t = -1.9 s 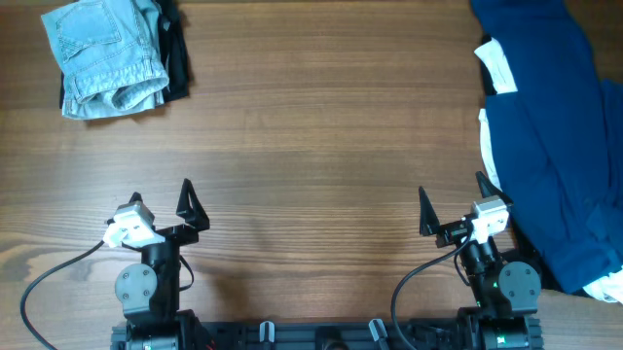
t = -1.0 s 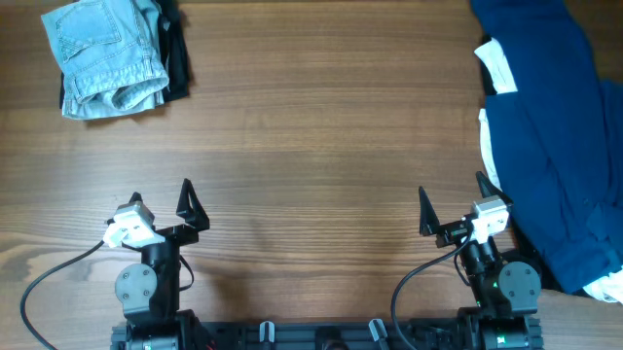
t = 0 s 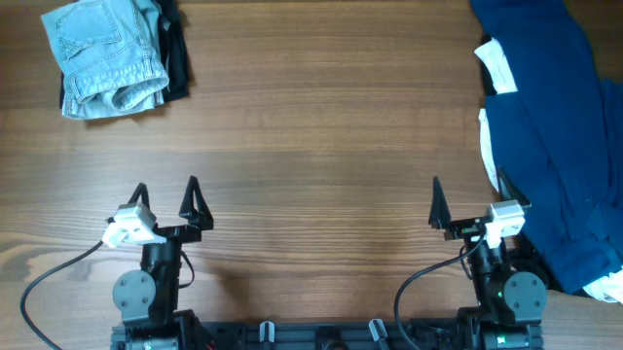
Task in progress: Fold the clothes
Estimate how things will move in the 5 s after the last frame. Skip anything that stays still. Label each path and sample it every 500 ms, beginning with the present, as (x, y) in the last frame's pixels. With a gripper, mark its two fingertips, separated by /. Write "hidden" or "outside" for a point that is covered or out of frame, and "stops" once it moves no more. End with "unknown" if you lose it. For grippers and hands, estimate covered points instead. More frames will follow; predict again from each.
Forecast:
blue shirt: (563, 141) (563, 141) (563, 141) (563, 141) (563, 141) (563, 141) (564, 136) (506, 124) (477, 110) (428, 97) (395, 163)
white shirt: (555, 180) (555, 180) (555, 180) (555, 180) (555, 180) (555, 180) (555, 180) (528, 176) (510, 173) (501, 171) (499, 171)
black garment: (550, 194) (550, 194) (550, 194) (550, 194) (550, 194) (550, 194) (550, 194) (531, 196) (517, 196) (511, 196) (511, 196)
robot's left gripper: (144, 185)/(191, 178) (133, 150)/(184, 139) (144, 138)/(191, 122) (146, 140)/(191, 121) (146, 141)/(191, 121) (146, 140)/(191, 120) (147, 140)/(191, 120) (144, 131)/(188, 110) (123, 134)/(169, 109) (86, 131)/(128, 99) (95, 135)/(135, 103)
robot's right gripper: (439, 179)/(496, 167) (459, 96)/(525, 84) (434, 92)/(482, 88) (471, 100)/(503, 109) (478, 95)/(496, 100) (485, 99)/(497, 103) (502, 90)/(502, 90) (358, 98)/(358, 98) (267, 192)/(268, 191) outside (456, 42)/(456, 42)

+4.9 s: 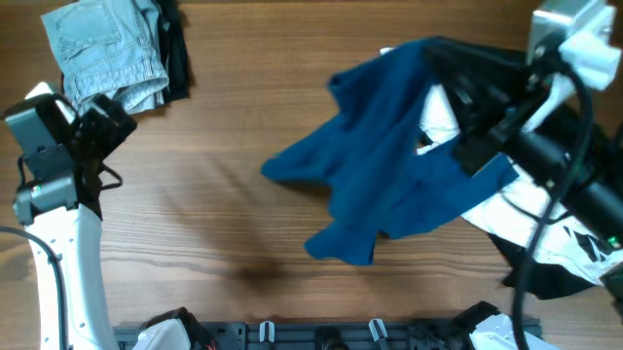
blue shirt: (394, 160) (402, 173) (405, 173) (349, 139) (362, 146) (357, 150) (354, 150) (352, 147) (354, 125) (385, 129) (314, 134)
robot's left gripper: (81, 140)/(121, 105) (226, 153)/(270, 147) (276, 177)/(310, 175) (196, 79)/(196, 79) (176, 120)/(177, 120) (194, 131)/(237, 117) (177, 186)/(206, 158) (183, 179)/(195, 167) (111, 71)/(111, 71) outside (28, 8)/(29, 8)
robot's right gripper: (431, 45)/(431, 45) (465, 48)/(465, 48) (461, 49)/(461, 49) (463, 42)/(464, 42) (540, 54)/(541, 54) (465, 67)/(465, 67) (465, 63)/(466, 63) (466, 63)/(466, 63) (489, 36)/(490, 36) outside outside

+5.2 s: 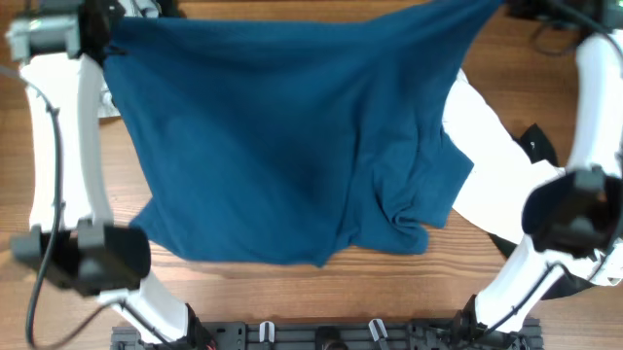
blue shirt: (290, 136) (292, 154) (292, 154) (292, 154) (292, 154) (292, 154) (292, 154) (292, 154) (292, 154) (294, 148) (320, 138)
white shirt: (499, 171) (499, 171) (499, 171) (514, 168) (538, 164) (543, 165) (549, 167) stops
black garment: (511, 196) (511, 196) (511, 196) (522, 193) (539, 188) (542, 188) stops
robot's left gripper: (79, 6)/(80, 6) (89, 26)/(121, 4) (112, 84)/(158, 61) (113, 85)/(159, 62) (113, 85)/(159, 61) (116, 68)/(164, 44) (112, 65)/(161, 42) (113, 68)/(162, 45) (113, 69)/(162, 45) (113, 69)/(162, 45) (124, 47)/(173, 25)
robot's right gripper: outside outside (467, 112)/(490, 118) (477, 107)/(491, 110) (554, 105)/(570, 116) outside (458, 3)/(496, 13) (420, 21)/(443, 33) (418, 33)/(430, 48) (389, 46)/(396, 52) outside

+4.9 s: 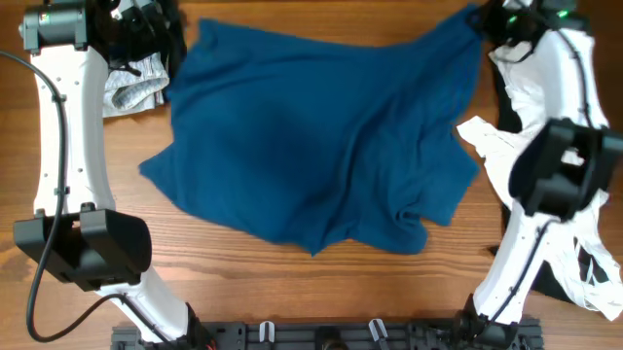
blue shirt: (318, 138) (329, 136) (329, 143) (332, 145) (331, 146) (323, 138) (313, 128) (313, 146) stops
robot's left gripper: (116, 58)/(164, 34) (212, 30)/(252, 25) (212, 80)/(246, 77) (210, 73)/(252, 68) (209, 64)/(215, 62) outside (143, 38)/(143, 38) (160, 86)/(167, 85) (101, 85)/(159, 63) (141, 170)/(182, 149) (153, 170)/(153, 170)
robot's right gripper: (467, 13)/(467, 13) (459, 38)/(460, 39) (451, 36)/(452, 36) (451, 34)/(454, 35) (452, 30)/(455, 31) outside (468, 52)/(468, 52) (426, 104)/(428, 104) (442, 68)/(488, 77) (380, 149)/(418, 156) (391, 167)/(429, 176)

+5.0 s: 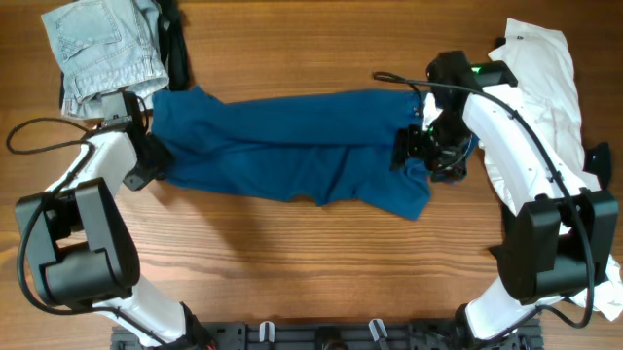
blue shirt: (313, 146) (316, 154) (307, 158) (307, 157) (306, 156) (305, 157) (304, 157) (306, 154) (313, 148) (314, 146) (316, 152)
robot's left gripper: (153, 170)/(153, 170) (131, 170)/(131, 170) (130, 167)/(130, 167) (129, 165)/(129, 165) (129, 166)/(129, 166) (129, 166)/(129, 166) (129, 166)/(129, 166) (129, 164)/(129, 164) (129, 166)/(129, 166) stops
robot's right gripper: (391, 167)/(429, 176) (384, 205)/(409, 210) (414, 191)/(414, 191) (379, 86)/(379, 86) (353, 176)/(377, 177) (361, 180)/(372, 180) (373, 153)/(373, 153) (356, 182)/(382, 179) (341, 208)/(365, 204) (365, 179)/(380, 179) (405, 166)/(405, 166)

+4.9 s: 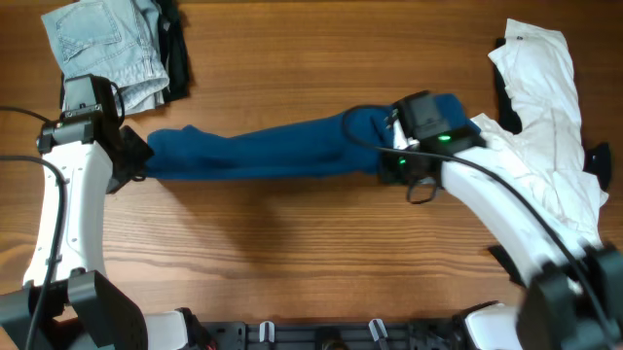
blue shirt: (316, 145) (316, 183) (316, 190) (316, 188) (316, 188) (318, 184) (319, 182) (319, 182) (319, 183) (317, 189) (316, 191)
robot's left gripper: (129, 170)/(129, 170) (113, 168)/(113, 167) (152, 202)/(152, 202) (159, 191)/(183, 176) (166, 163)/(166, 163) (150, 141)/(150, 140) (120, 111)/(120, 111) (130, 133)/(147, 122) (128, 137)/(144, 126) (146, 180)/(171, 163) (179, 222)/(201, 202)
robot's right gripper: (388, 173)/(389, 173) (435, 198)/(436, 198) (387, 155)/(405, 153) (386, 118)/(422, 115) (387, 147)/(412, 150) (410, 123)/(410, 123) (477, 131)/(493, 136) (384, 125)/(415, 122) (413, 121)/(413, 121) (452, 204)/(453, 204) (435, 211)/(435, 211)

